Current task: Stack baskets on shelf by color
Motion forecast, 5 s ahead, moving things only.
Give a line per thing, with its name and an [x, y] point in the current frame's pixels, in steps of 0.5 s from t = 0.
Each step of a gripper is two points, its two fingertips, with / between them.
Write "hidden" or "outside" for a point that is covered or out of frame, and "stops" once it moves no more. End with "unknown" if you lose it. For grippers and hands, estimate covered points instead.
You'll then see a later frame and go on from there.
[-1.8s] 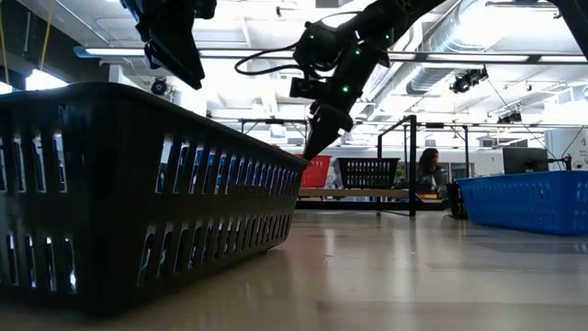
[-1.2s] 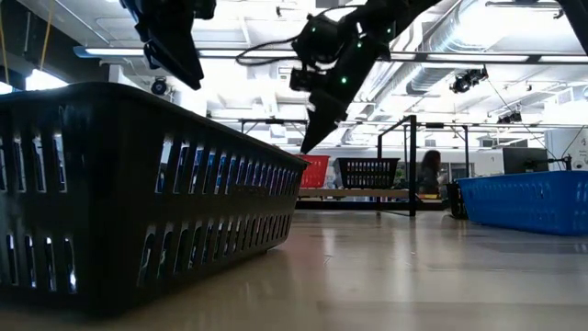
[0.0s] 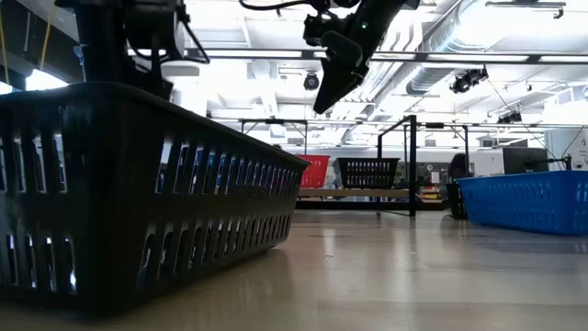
blue plastic basket: hidden hidden hidden hidden hidden [107, 127] [134, 79] [174, 55] [200, 74] [226, 93] [239, 112]
robot's left gripper: [117, 158]/[120, 162] [118, 161]/[122, 167] [115, 182]/[116, 190] [113, 190]/[113, 194] [97, 187]/[97, 187] [74, 130]/[74, 130] [76, 45]/[76, 45] [136, 45]/[136, 45] [198, 69]/[198, 69] [220, 89]/[220, 89] [215, 121]/[215, 121]
robot's right gripper: [316, 112]/[317, 112] [318, 113]/[320, 114] [318, 113]/[320, 114] [318, 113]/[320, 114] [319, 109]/[322, 111] [318, 94]/[321, 98] [321, 77]/[325, 82] [324, 72]/[329, 76] [332, 56]/[338, 59] [343, 75]/[349, 77] [346, 84]/[351, 85]

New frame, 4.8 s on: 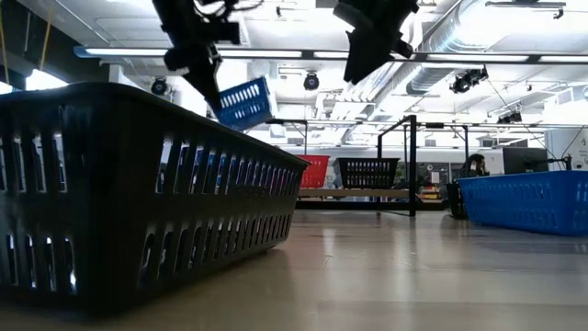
blue plastic basket: [242, 104] [235, 123] [229, 141] [227, 153] [225, 164] stops
robot's left gripper: [220, 109]/[220, 109] [209, 133]/[209, 133] [206, 137]/[206, 137] [201, 139]/[201, 139] [203, 138]/[201, 139] [206, 130]/[203, 131] [209, 96]/[209, 94] [190, 66]/[187, 60] [161, 62]/[156, 53] stops
robot's right gripper: [346, 82]/[351, 84] [346, 84]/[351, 85] [345, 84]/[350, 85] [345, 84]/[350, 85] [345, 84]/[350, 86] [345, 87]/[350, 89] [361, 85]/[364, 90] [423, 81]/[422, 89] outside outside outside

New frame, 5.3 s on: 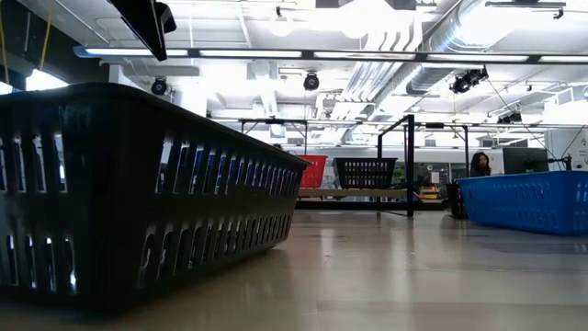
red plastic basket: hidden hidden hidden [556, 110] [383, 52] [338, 79] [302, 100] [300, 102] [299, 111] [300, 128] [301, 137]
robot's left gripper: [163, 60]/[158, 52] [163, 60]/[158, 52] [163, 60]/[158, 52] [163, 60]/[158, 52] [172, 69]/[170, 63] [182, 85]/[184, 81] [183, 90]/[186, 87] stops
robot's right gripper: outside outside outside outside outside [321, 70]/[321, 70] [307, 102]/[307, 102] [301, 107]/[301, 107] [302, 117]/[302, 117] [305, 137]/[305, 137] [304, 142]/[304, 142]

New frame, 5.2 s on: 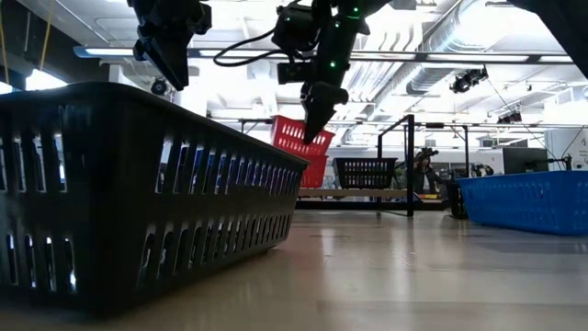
red plastic basket: [301, 139] [301, 147] [300, 155] [299, 161] [299, 164] stops
robot's left gripper: [182, 90]/[186, 87] [181, 90]/[186, 87] [181, 90]/[186, 87] [181, 90]/[185, 87] [179, 87]/[184, 82] [171, 65]/[171, 56] outside outside outside [79, 4]/outside [104, 47]/[103, 40]
robot's right gripper: [305, 144]/[305, 144] [305, 144]/[305, 144] [305, 145]/[305, 144] [298, 135]/[298, 134] [306, 122]/[307, 123] [320, 80]/[322, 83] [331, 45]/[335, 51] outside outside outside outside

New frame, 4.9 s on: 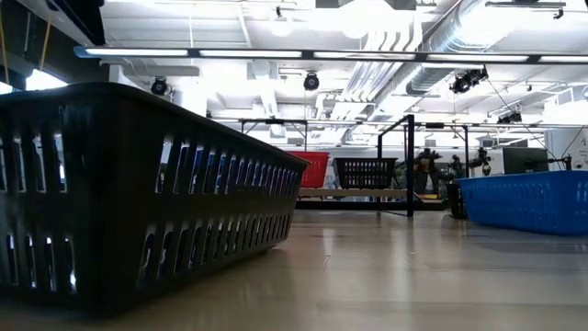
black plastic basket: [134, 195] [134, 195] [134, 195] [158, 188] [158, 146] [174, 109] [225, 87] [286, 85] [334, 90] [362, 91] [362, 101]
robot's left gripper: [101, 45]/[99, 37] [110, 50]/[110, 43] [111, 50]/[111, 43] [111, 50]/[111, 43] [111, 50]/[111, 43] [112, 50]/[111, 43] [113, 49]/[112, 42] [122, 52]/[122, 46] [134, 60]/[136, 56] [143, 67]/[147, 64] [149, 73]/[155, 71]
robot's right gripper: outside outside/[85, 2] outside/[72, 98] [102, 186]/[158, 217] [150, 182]/[151, 183] [221, 86]/[221, 86] [268, 64]/[268, 64] [326, 78]/[326, 78] [361, 92]/[361, 92] [392, 93]/[392, 93] [380, 106]/[380, 106]

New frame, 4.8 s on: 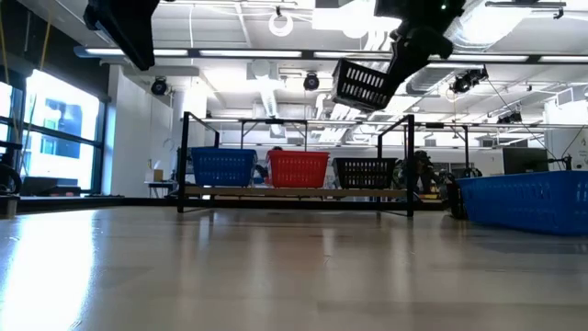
black plastic basket: [363, 85] [360, 124] [361, 132] [362, 139] [363, 144] [364, 156] [365, 169] stops
robot's left gripper: [147, 71]/[152, 68] [152, 77]/[158, 75] [156, 81]/[163, 80] [157, 81]/[163, 80] [157, 81]/[163, 80] [156, 81]/[163, 80] [157, 81]/[163, 79] [150, 82]/[157, 79] [150, 70]/[152, 63] [118, 50]/[110, 38] [78, 26]/[59, 7]
robot's right gripper: [382, 92]/[382, 92] [379, 127]/[379, 127] [379, 141]/[379, 141] [378, 143]/[378, 143] [380, 143]/[380, 143] [378, 143]/[377, 142] [371, 131]/[370, 130] [381, 118]/[381, 119] [406, 107]/[406, 111] [456, 94]/[455, 99] [548, 79]/[541, 86]

